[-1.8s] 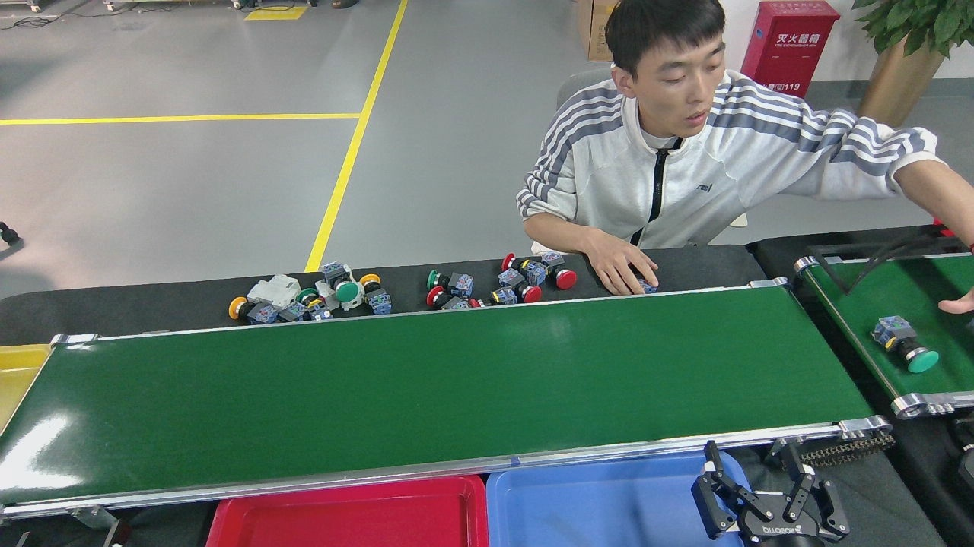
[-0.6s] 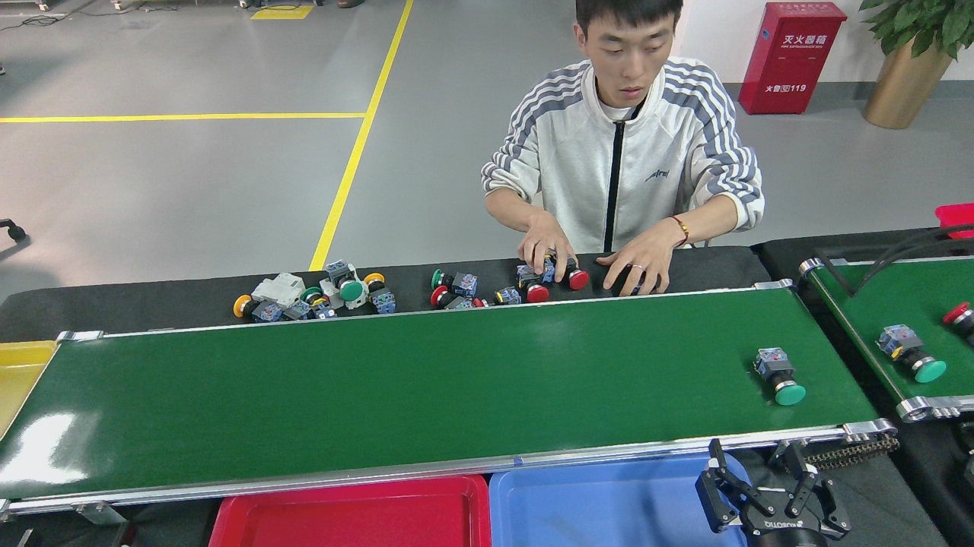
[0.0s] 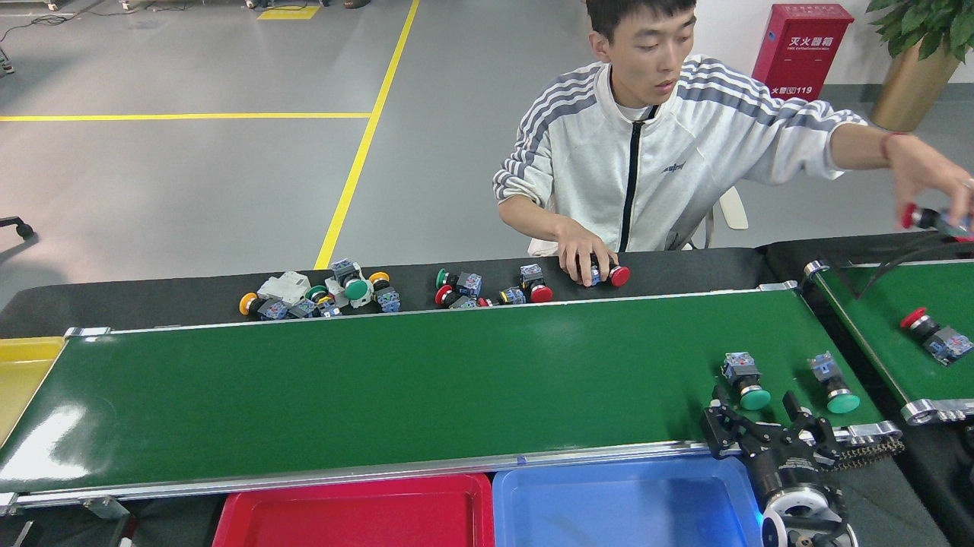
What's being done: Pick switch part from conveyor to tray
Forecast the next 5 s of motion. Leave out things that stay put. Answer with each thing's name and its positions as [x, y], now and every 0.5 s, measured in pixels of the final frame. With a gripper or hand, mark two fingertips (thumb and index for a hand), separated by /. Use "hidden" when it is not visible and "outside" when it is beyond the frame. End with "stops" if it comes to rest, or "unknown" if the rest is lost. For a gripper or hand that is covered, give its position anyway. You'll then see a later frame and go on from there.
green push-button switch: [746, 380] [720, 382] [571, 417] hidden hidden hidden hidden hidden hidden hidden hidden
green push-button switch: [834, 383] [796, 387] [761, 391] [735, 396] [705, 397] [673, 399] [649, 403] [573, 409] [439, 487] [364, 545] [366, 545]
red push-button switch: [936, 336] [900, 340] [835, 359] [792, 376] [764, 378] [733, 380] [711, 385] [681, 386] [651, 388] [618, 388] [587, 389]
red push-button switch: [936, 220] [912, 277] [889, 300] [867, 318] [818, 321] [775, 318] [757, 323] [732, 325] [706, 326] [675, 326] [649, 327]
red push-button switch: [587, 270] [663, 243] [721, 230] [869, 286] [955, 352] [910, 382] [831, 389] [787, 390] [758, 392] [723, 392] [695, 393]
red push-button switch: [609, 275] [679, 239] [858, 259] [952, 291] [937, 307] [920, 321] [908, 330] [872, 344] [836, 354] [803, 353] [777, 355]
red push-button switch: [536, 283] [540, 284] [541, 284] [546, 284] [547, 284] [546, 285] [800, 238] [945, 318] [941, 391] [855, 406] [797, 413]
red push-button switch: [505, 298] [509, 298] [509, 298] [515, 299] [515, 298] [519, 298] [777, 229] hidden hidden [951, 357] [937, 365]
red push-button switch: [460, 299] [463, 299] [463, 299] [469, 299] [469, 299] [472, 296] [486, 287] [490, 284] [556, 252] [678, 244] [716, 281]
green push-button switch: [460, 283] [463, 282] [463, 281] [470, 281] [471, 281] [471, 283] [487, 278] [493, 275] [563, 246] [746, 216] [961, 316]
white circuit breaker: [285, 289] [290, 288] [291, 287] [298, 285] [299, 285] [299, 285] [309, 282] stops
white circuit breaker: [350, 290] [354, 289] [355, 289] [361, 287] [361, 287] [362, 286] [372, 285] stops
green push-button switch: [350, 278] [354, 278] [355, 278] [362, 276] [363, 276] [363, 276] [372, 274] stops
yellow push-button switch: [385, 292] [389, 291] [390, 290] [397, 289] [397, 290] [397, 289] [407, 288] stops
green push-button switch: [324, 302] [329, 301] [329, 301] [336, 298] [337, 298] [338, 298] [347, 295] stops
green push-button switch: [306, 305] [310, 304] [311, 304] [318, 301] [318, 301] [319, 301] [329, 298] stops
yellow push-button switch: [263, 307] [269, 306] [270, 305] [277, 303] [278, 303] [278, 302] [289, 299] [293, 298] stops
hand on the left: [616, 261]/[604, 278] [680, 237]/[675, 257] [738, 223]/[736, 243] [885, 282]/[883, 323] [785, 242]/[788, 276] [561, 236]/[559, 256] [512, 279]/[498, 297] [518, 279]/[501, 294] [583, 241]/[565, 266] [693, 222]/[681, 255] [721, 269]/[719, 295]
hand on the right: [901, 222]/[954, 225] [765, 201]/[784, 239] [860, 243]/[870, 272] [964, 238]/[972, 254] [824, 193]/[817, 212] [609, 234]/[596, 252] [777, 241]/[808, 243] outside [802, 188]/[811, 208] [818, 192]/[835, 209] [942, 263]/[962, 294]
robot's left gripper: [45, 526]/[131, 521] [45, 518]/[131, 513] [40, 518]/[126, 511] [59, 503]/[142, 499] [65, 505]/[147, 501] [61, 504]/[143, 500] [63, 500]/[145, 497] stops
robot's right gripper: [785, 398]/[720, 392] [732, 388]/[714, 387] [651, 366]/[650, 366] [408, 511]/outside [598, 447]/[530, 463] [728, 451]/[656, 438] [667, 414]/[606, 412] [607, 402]/[607, 402] [441, 487]/outside [631, 468]/[564, 483] [663, 422]/[596, 423]

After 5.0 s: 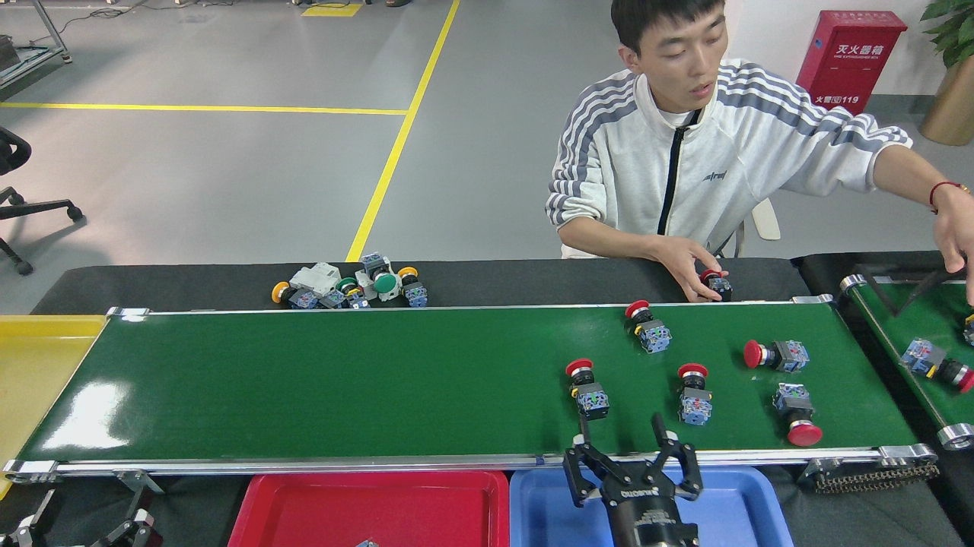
red push-button switch: [586, 389] [561, 389] [521, 404] [441, 463] hidden hidden hidden hidden hidden hidden hidden
red push-button switch: [648, 327] [627, 328] [603, 330] [569, 329] [533, 328] [510, 328] [485, 328] [459, 328] [425, 330] [361, 337] [346, 334]
red push-button switch: [694, 394] [669, 395] [642, 397] [605, 396] [565, 397] [539, 397] [510, 397] [480, 397] [444, 397] [379, 404] [359, 401]
red push-button switch: [776, 356] [754, 359] [729, 361] [693, 359] [657, 357] [631, 359] [604, 360] [577, 360] [541, 359] [478, 360] [460, 360]
red push-button switch: [796, 413] [771, 417] [743, 419] [705, 418] [666, 416] [638, 418] [607, 418] [581, 421] [419, 526] [394, 535] [405, 530]
red push-button switch: [936, 366] [898, 390] [860, 408] [822, 405] [783, 403] [756, 406] [727, 407] [697, 407] [658, 405] [593, 398] [572, 400]
red push-button switch: [715, 283] hidden hidden [969, 346] [938, 350] [860, 384] [825, 392] [796, 392] [758, 390] [689, 377] [672, 382]
green push-button switch: [971, 325] [952, 331] [923, 335] [864, 331] [829, 322] [806, 325] [782, 328] [755, 328] [721, 326] [654, 318] [640, 321]
white circuit breaker: [317, 280] [324, 278] [329, 277] [324, 278] [326, 277] [605, 177] [968, 369] [938, 374] [886, 385] [811, 365] [796, 375]
white circuit breaker: [379, 283] [387, 282] [391, 281] [386, 281] [381, 283] [462, 284] [637, 290] [934, 251] [958, 312] [895, 302] [903, 323]
green push-button switch: [379, 272] [387, 271] [391, 271] [387, 273] [386, 278] [477, 278] [655, 283] [953, 222] hidden [941, 283] [963, 337]
yellow push-button switch: [412, 287] [420, 286] [425, 286] [420, 286] [413, 287] [497, 283] [670, 284] [965, 225] hidden [915, 264] hidden
green push-button switch: [353, 293] [361, 292] [366, 291] [361, 292] [355, 293] [358, 292] [362, 290] [362, 290] [359, 292] [323, 302] [338, 297]
green push-button switch: [336, 296] [344, 295] [349, 294] [343, 295] [336, 296] [341, 295] [345, 293] [345, 293] [342, 295] [304, 305] [321, 300]
yellow push-button switch: [297, 295] [304, 293] [309, 292] [304, 294] [297, 296] [300, 295] [304, 293] [304, 293] [301, 294] [262, 307] [280, 300]
hand on the left: [720, 272]/[718, 298] [731, 230]/[751, 256] [671, 197]/[695, 218] [399, 208]/[374, 215] [354, 270]/[324, 291] [622, 152]/[609, 175] outside [768, 157]/[771, 183] [698, 231]/[696, 250] [657, 229]/[656, 242] [653, 233]/[666, 245]
hand on the right: [951, 269]/[971, 301] outside outside [668, 198]/[650, 219] [373, 260]/[362, 276] [467, 257]/[453, 269] [643, 267]/[634, 284] [942, 228]/[968, 243] outside [895, 260]/[907, 286] outside
robot's left gripper: [64, 494]/[146, 491] [74, 483]/[154, 482] [77, 476]/[157, 476] [77, 477]/[157, 476] [71, 483]/[152, 482] [77, 484]/[157, 483] [85, 474]/[164, 476] [144, 432]/[217, 441] [229, 410]/[297, 430] [314, 434]/[377, 456] [322, 407]/[381, 424]
robot's right gripper: [656, 418]/[589, 420] [590, 405]/[529, 413] [545, 395]/[544, 395] [469, 469]/[414, 522] [620, 455]/[554, 471] [707, 444]/[636, 437] [635, 416]/[606, 415] [569, 417]/[568, 417] [473, 482]/[413, 533] [691, 495]/[621, 496] [610, 413]/[547, 421]

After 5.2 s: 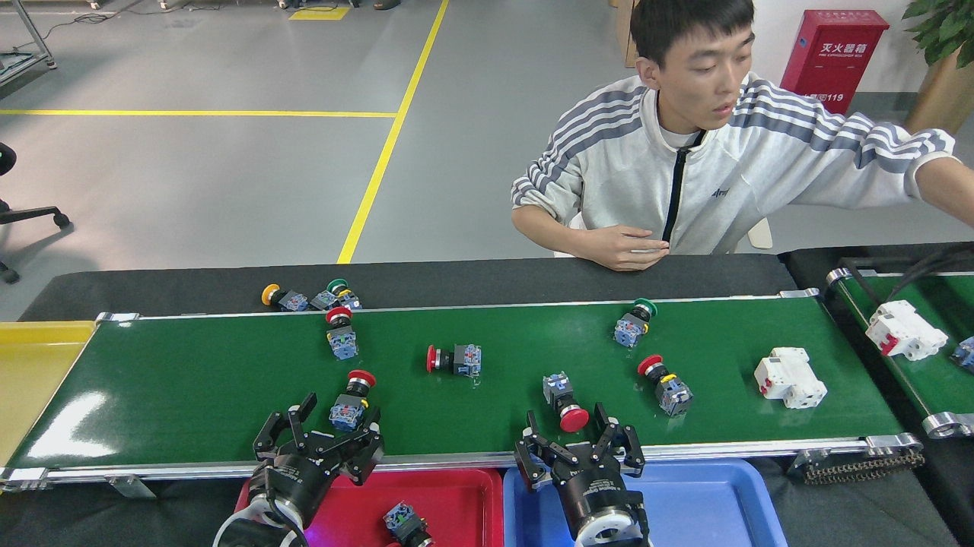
red push-button switch: [341, 333] [321, 331] [306, 328] [265, 333] [239, 331] [206, 334] [124, 362] [55, 392] [64, 427] [246, 458] [311, 534]
red push-button switch: [352, 400] [372, 424] [370, 526] [359, 539] [361, 535] [356, 536] [323, 544] [280, 545] hidden [304, 541] hidden
red push-button switch: [453, 360] [432, 360] [413, 359] [372, 361] [343, 360] [309, 362] [233, 383] [164, 406] [130, 420] [172, 391] [162, 382]
red push-button switch: [409, 529] [415, 527] [417, 526] [411, 530] [414, 527] [411, 526] [377, 535] [352, 539] [354, 543] [386, 534] [399, 531]
red push-button switch: [565, 401] [543, 410] [465, 509] [466, 513] [469, 510] [463, 508] [430, 514] [406, 515] [406, 521] [439, 514] [451, 512]
red push-button switch: [665, 384] [642, 389] [621, 392] [580, 391] [546, 390] [510, 390] [418, 415] [309, 533] [303, 538] [340, 524] [345, 515]
green push-button switch: [635, 322] [616, 325] [599, 327] [560, 327] [531, 326] [499, 326] [428, 331] [366, 341] [331, 349] [349, 340] [337, 336]
white circuit breaker: [790, 378] [770, 384] [751, 389] [710, 386] [676, 386] [640, 383] [567, 377] [507, 378] [471, 384] [482, 387] [464, 389]
white circuit breaker: [906, 331] [871, 349] [862, 366] [820, 362] [788, 363] [752, 361] [675, 344] [613, 339] [578, 342] [597, 355] [582, 360]
green push-button switch: [971, 357] [956, 369] [929, 393] [874, 400] [840, 404] [802, 400] [722, 379] [659, 370] [623, 373] [641, 391] [625, 397]
yellow push-button switch: hidden hidden [972, 356] [929, 359] [865, 383] [826, 383] [746, 359] [681, 351] [645, 353] [666, 371] [652, 380]
green push-button switch: [344, 295] [354, 292] [365, 290] [571, 272] [712, 273] [959, 276] [892, 315] [803, 303] [721, 332] [754, 357] [744, 367]
green push-button switch: [327, 298] [337, 295] [350, 292] [541, 281] [695, 281] [962, 264] [909, 264] [823, 258] [803, 270] [863, 307] [825, 339]
yellow push-button switch: [286, 298] [296, 295] [316, 289] [515, 275] [611, 283] [599, 282] [560, 269] [654, 192] [854, 204] [937, 304] [932, 325]
hand on the left: [651, 234]/[670, 246] [459, 248]/[400, 230] [381, 288]/[335, 300] [553, 280]/[531, 284] [639, 266]/[636, 283] [629, 270]/[626, 285] [589, 257]/[585, 273] [646, 181]/[640, 204] [681, 196]/[688, 208] [713, 237]/[737, 239] [722, 243]/[752, 247]
hand on the right: outside [740, 179]/[724, 202] [603, 238]/[593, 249] [554, 247]/[567, 267] [678, 274]/[699, 281] [944, 276]/[965, 282] [845, 244]/[882, 275] [661, 174]/[664, 201] [778, 187]/[803, 185] [659, 212]/[651, 225] [669, 225]/[658, 233]
robot's left gripper: [323, 399]/[376, 412] [366, 430]/[367, 430] [348, 512]/outside [176, 495]/[249, 499] [177, 372]/[242, 371] [186, 332]/[247, 324] [85, 376]/[150, 360] [44, 409]/[75, 397] [47, 407]/[66, 400] [247, 471]/[265, 478] [267, 505]/[321, 538]
robot's right gripper: [590, 406]/[540, 412] [549, 406]/[548, 406] [475, 474]/[414, 523] [692, 481]/[620, 478] [597, 401]/[533, 409] [536, 390]/[535, 391] [436, 426]/[383, 471] [444, 421]/[386, 469] [646, 448]/[577, 450] [675, 404]/[607, 397] [674, 408]/[608, 402]

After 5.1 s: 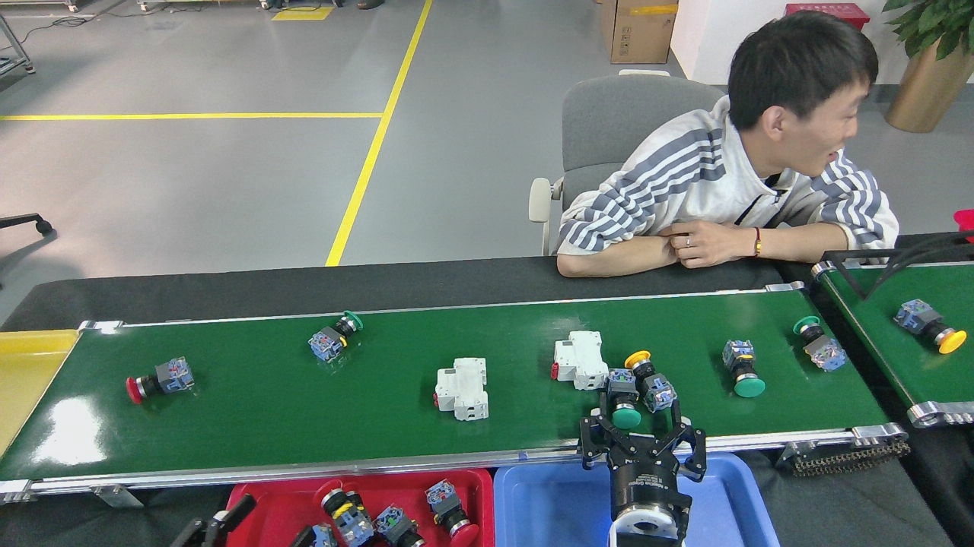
red push-button switch: [318, 544] [322, 539] [312, 541] [297, 545] hidden hidden [304, 544] [327, 535] [348, 527] [334, 533] [309, 540]
red push-button switch: [160, 381] [137, 377] [88, 388] [34, 409] hidden hidden hidden [22, 359] [57, 339] [28, 354] [24, 356]
red push-button switch: [400, 530] [405, 529] [394, 532] [371, 540] [352, 545] [348, 545] [377, 540] [401, 532] [411, 530] [400, 533] [392, 534]
red push-button switch: [452, 512] [456, 512] [445, 511] [424, 516] [410, 519] [402, 521] [436, 515] [469, 511] [487, 511] [474, 511] [465, 512]
red push-button switch: [345, 514] [351, 509] [341, 512] [318, 524] [286, 537] [278, 540] [317, 523] [354, 506] [374, 497] [360, 504] [343, 513]
green push-button switch: [335, 336] [311, 337] [268, 343] [206, 359] [132, 385] [88, 398] [184, 345] [323, 420] [422, 532] [403, 542] [393, 544]
white circuit breaker: [461, 389] [434, 391] [389, 394] [332, 405] [264, 425] [219, 439] [233, 417] [252, 396] [250, 382] [199, 391] [154, 399]
white circuit breaker: [580, 360] [553, 363] [509, 364] [453, 368] [389, 377] [348, 386] [359, 379] [374, 368] [371, 362] [322, 369] [281, 373]
green push-button switch: [622, 398] [628, 386] [558, 404] [363, 510] [373, 514] [364, 517] [399, 504] [433, 496] [453, 492] [439, 495] [437, 492]
yellow push-button switch: [650, 381] [654, 377] [583, 395] [373, 484] [329, 525] [323, 529] [360, 514] [396, 501] [416, 494] [401, 501] [386, 507]
green push-button switch: [743, 368] [719, 372] [673, 368] [616, 364] [553, 364] [513, 368] [525, 374] [539, 378] [536, 380] [423, 464] [398, 493]
green push-button switch: [819, 343] [786, 352] [741, 348] [682, 341] [618, 335] [578, 338] [594, 349] [612, 360] [609, 368] [561, 365] [520, 365]
yellow push-button switch: [930, 327] [895, 332] [786, 347] [726, 337] [661, 330] [622, 331] [640, 346] [659, 361] [657, 371] [610, 367] [568, 366]
hand on the left: [723, 243]/[753, 248] [730, 231]/[757, 231] [709, 229]/[737, 228] [678, 223]/[707, 221] [642, 219]/[668, 214] [628, 219]/[654, 215] [687, 234]/[715, 236] [746, 248]/[776, 253] [783, 255]/[813, 263] [756, 258]/[785, 264] [744, 255]/[772, 261]
hand on the right: [671, 226]/[660, 234] [684, 236]/[669, 242] [667, 234]/[652, 239] [639, 229]/[623, 236] [601, 229]/[586, 235] [589, 227]/[576, 233] [640, 228]/[625, 234] [701, 234]/[684, 244] [740, 243]/[722, 256] [710, 226]/[695, 247] [698, 223]/[682, 243]
robot's left gripper: [251, 502]/[307, 530] [109, 479]/[183, 485] [171, 390]/[230, 402] [164, 370]/[219, 369] [67, 415]/[134, 403] [69, 409]/[93, 403] [192, 335]/[198, 335] [340, 453]/[355, 467] [328, 497]/outside [96, 483]/[171, 482] [81, 448]/[151, 449]
robot's right gripper: [675, 404]/[609, 397] [682, 389]/[622, 382] [606, 362]/[604, 363] [388, 482]/outside [531, 414]/[468, 440] [599, 429]/[533, 438] [574, 404]/[509, 416] [569, 377]/[508, 388] [535, 374]/[534, 374] [456, 438]/[399, 487] [472, 406]/[411, 452]

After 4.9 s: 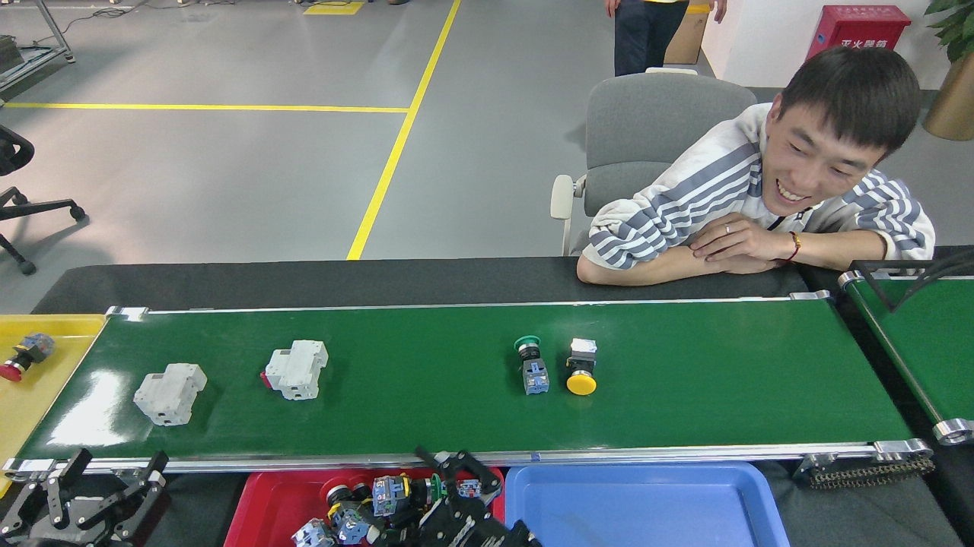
red push-button switch: [312, 539] [299, 541] [281, 545] [295, 540] [303, 538] [301, 538] [321, 529] [323, 529] [306, 536] stops
red push-button switch: [393, 533] [387, 538] [372, 542] [383, 538] [389, 536] [388, 533] [403, 527] [405, 526] [391, 533] stops
red push-button switch: [470, 511] [444, 516] [428, 518] [442, 517] [449, 517] [449, 517] [467, 517] [467, 517] [454, 518] stops
red push-button switch: [345, 512] [334, 519] [315, 527] [331, 521] [339, 518] [339, 520] [361, 512] [361, 511] [344, 518] stops
white circuit breaker: [170, 394] [87, 424] [26, 448] [129, 421] [418, 473] [554, 517] [560, 542] [560, 542] [545, 541] stops
white circuit breaker: [295, 369] [222, 391] [163, 410] [151, 400] [131, 398] [101, 403] [100, 383] [70, 384] [14, 404] hidden hidden
green push-button switch: [444, 491] [408, 499] [390, 503] [405, 501] [412, 500] [414, 503] [434, 497] [434, 497] [419, 501] stops
yellow push-button switch: [390, 506] [371, 512] [354, 518] [368, 514] [376, 512] [374, 512] [394, 504] [396, 504] [379, 510] stops
green push-button switch: [402, 492] [380, 495] [361, 503] [377, 498] [397, 498] [437, 503] [458, 498] [458, 498] [443, 501] stops
green push-button switch: [533, 365] [465, 368] [412, 374] [398, 375] [374, 377] [346, 380] [336, 374] [306, 375] [254, 386] [226, 392] [213, 398]
yellow push-button switch: [581, 366] [513, 366] [462, 369] [449, 371] [425, 375] [398, 378] [388, 375] [358, 377] [307, 386] [277, 388] [253, 389]
hand on the left: [753, 258]/[782, 264] [703, 244]/[730, 249] [670, 236]/[698, 239] [686, 237]/[712, 234] outside outside outside outside outside outside outside
hand on the right: [708, 225]/[691, 245] [660, 215]/[645, 235] [628, 222]/[614, 240] [616, 221]/[624, 250] [453, 173]/[447, 204] [344, 192]/[336, 205] [324, 195]/[307, 222] [305, 197]/[294, 212] [285, 227]/[274, 241] [283, 224]/[272, 236] [298, 228]/[289, 242]
robot's left gripper: [90, 453]/[161, 455] [43, 439]/[113, 432] [3, 453]/[48, 441] [80, 396]/[84, 395] [419, 466]/[423, 469] [515, 497]/[576, 545] [377, 461]/[442, 480] [169, 472]/[243, 469] [184, 415]/[251, 418] [182, 409]/[242, 407] [198, 392]/[201, 392]
robot's right gripper: [430, 442]/[373, 499] [676, 435]/[605, 434] [719, 442]/[648, 436] [729, 438]/[660, 433] [774, 428]/[702, 426] [773, 432]/[702, 430] [801, 452]/[727, 447] [801, 452]/[727, 448] [793, 447]/[720, 445] [789, 439]/[716, 438] [786, 434]/[713, 434]

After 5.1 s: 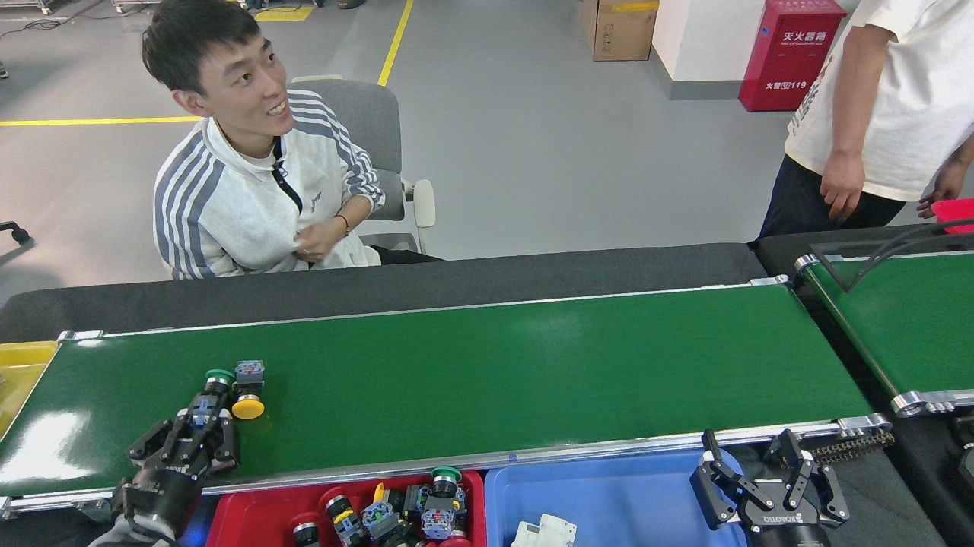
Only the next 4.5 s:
green push-button switch: [210, 400] [295, 526] [344, 545] [343, 545] [341, 545] hidden hidden [347, 545] [347, 545] hidden
yellow push-button switch: [248, 389] [254, 421] [223, 426] [187, 429] [150, 433] [115, 433] [119, 438] [233, 506] [274, 545] [256, 542]
hand on the left: outside outside outside [106, 232]/[86, 251] [100, 257]/[84, 269] [100, 258]/[85, 269] [87, 278]/[69, 287] [26, 375]/[3, 369] outside [5, 357]/[0, 372]
robot's left gripper: [217, 400]/[218, 400] [255, 521]/outside [141, 526]/[213, 529] [109, 514]/[189, 509] [122, 455]/[196, 445] [76, 439]/[147, 422] [105, 425]/[114, 422] [240, 512]/[285, 533] [210, 513]/[270, 535] [78, 531]/[158, 526]
robot's right gripper: [785, 434]/[712, 434] [785, 436]/[713, 436] [785, 437]/[713, 437] [784, 438]/[712, 437] [780, 437]/[708, 436] [779, 437]/[707, 436] [778, 437]/[707, 436] [784, 437]/[712, 435] [798, 436]/[725, 431] [816, 440]/[742, 433]

